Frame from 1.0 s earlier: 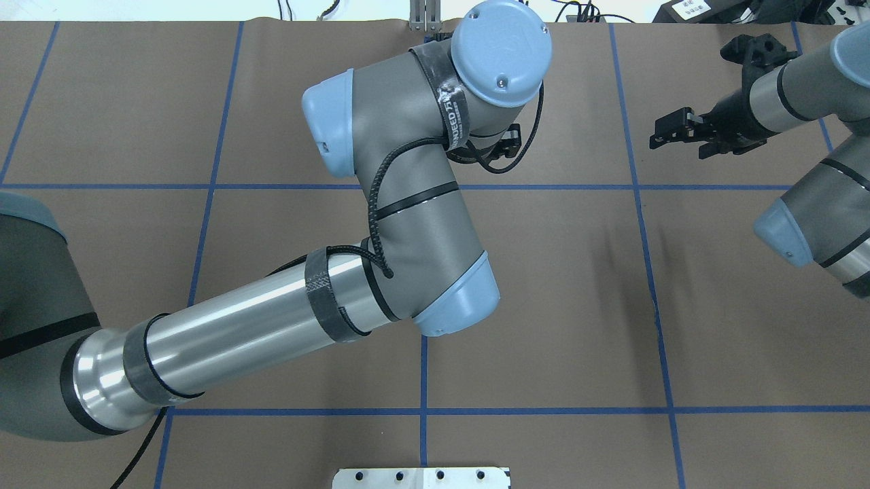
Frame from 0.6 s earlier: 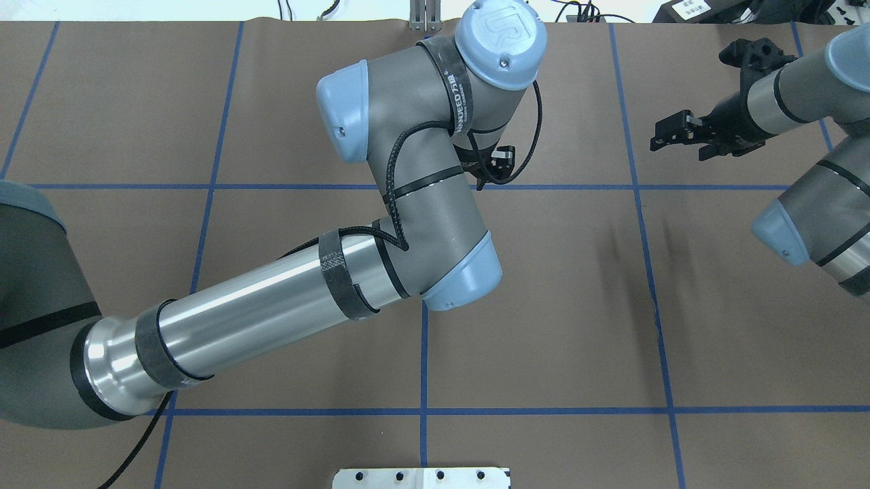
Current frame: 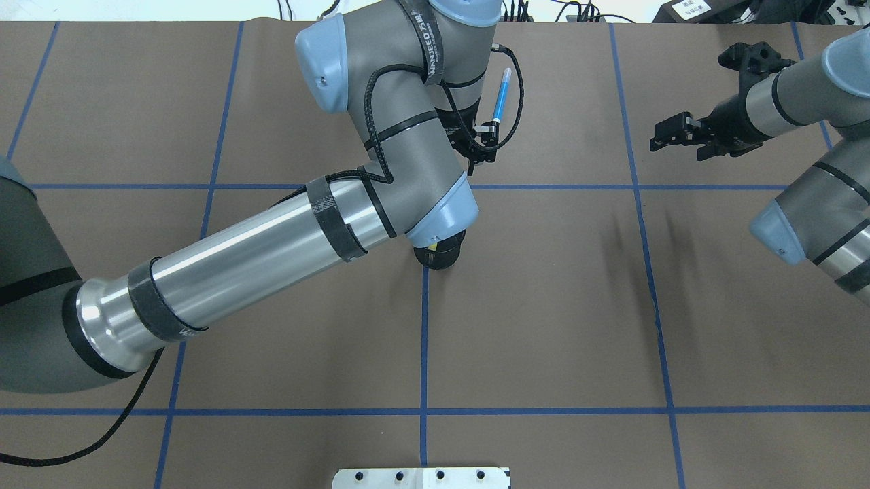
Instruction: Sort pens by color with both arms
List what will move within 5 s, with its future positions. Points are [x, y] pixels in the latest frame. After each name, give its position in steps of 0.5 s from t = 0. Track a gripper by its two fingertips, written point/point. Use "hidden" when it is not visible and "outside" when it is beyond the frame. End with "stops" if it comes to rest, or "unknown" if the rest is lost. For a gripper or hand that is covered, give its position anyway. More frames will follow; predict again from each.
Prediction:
yellow marker pen: [436, 230] [436, 230] [436, 230] hidden hidden hidden [443, 186] [407, 114] [389, 77] hidden hidden
robot's left gripper: [415, 167]/[468, 172] [417, 182]/[467, 183] [420, 196]/[461, 197] [425, 206]/[461, 207] [436, 211]/[451, 211] [436, 200]/[448, 201] [441, 153]/[453, 153] [402, 86]/[414, 85] [357, 28]/[368, 26] [354, 52]/[363, 50] [353, 74]/[362, 71]

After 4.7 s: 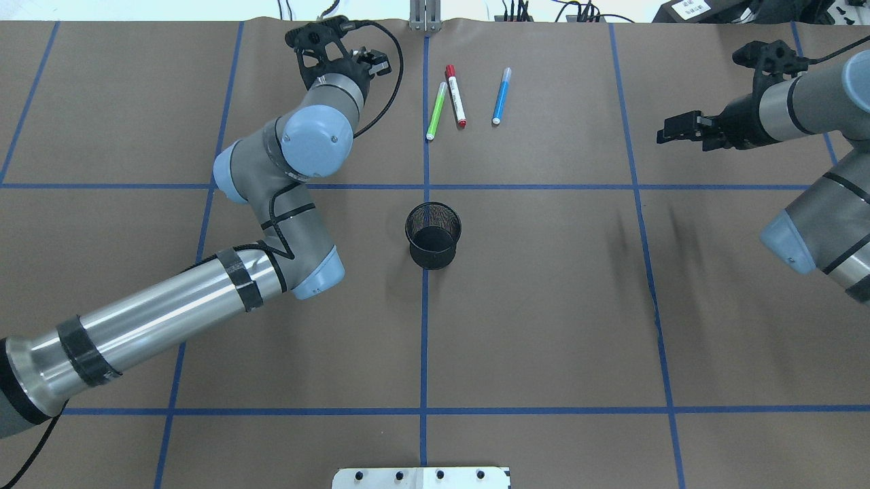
robot's left gripper: [351, 69]/[360, 67] [355, 75]/[365, 72] [357, 85]/[386, 78] [320, 74]/[369, 71] [163, 97]/[219, 112] [22, 119]/[80, 136] outside/[10, 161] outside outside/[6, 180] outside/[10, 173] outside/[5, 171]
robot's right gripper: [661, 140]/[702, 147] [661, 140]/[703, 146] [660, 139]/[702, 145] [688, 111]/[730, 120] [763, 95]/[812, 94] [802, 128]/[851, 120] [832, 134]/outside [849, 137]/outside [855, 142]/outside [864, 162]/outside outside

